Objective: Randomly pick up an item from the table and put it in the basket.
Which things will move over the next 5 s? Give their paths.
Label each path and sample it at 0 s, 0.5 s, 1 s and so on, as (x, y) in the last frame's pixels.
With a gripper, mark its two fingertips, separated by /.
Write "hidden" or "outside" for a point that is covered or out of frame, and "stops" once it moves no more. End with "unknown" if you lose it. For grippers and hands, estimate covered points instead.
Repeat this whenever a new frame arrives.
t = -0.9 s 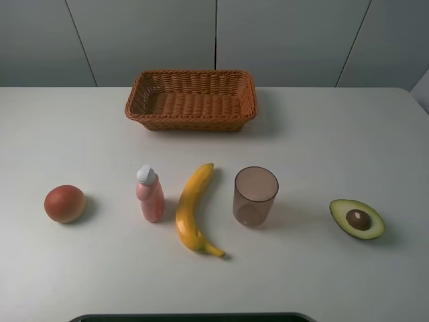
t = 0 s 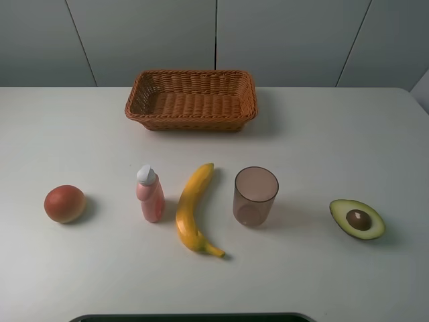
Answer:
halved avocado with pit: (357, 219) (357, 219) (357, 219) (357, 219) (357, 219) (357, 219) (357, 219) (357, 220) (357, 221) (357, 221) (360, 178)
black robot gripper: outside outside outside outside outside (379, 192)/(398, 178) (360, 215)/(381, 199) (351, 224)/(373, 206) (345, 228)/(367, 210) (339, 232)/(362, 214) (339, 189)/(362, 171)

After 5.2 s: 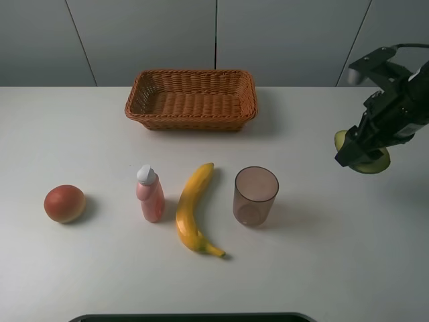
halved avocado with pit: (362, 152) (347, 27) (296, 52) (244, 77) (215, 97) (213, 101) stops
black robot gripper: (340, 162)/(363, 146) (321, 40)/(348, 21) (273, 60)/(297, 46) (225, 80)/(246, 71) (195, 87)/(213, 82) (250, 36)/(263, 29) outside outside outside outside outside

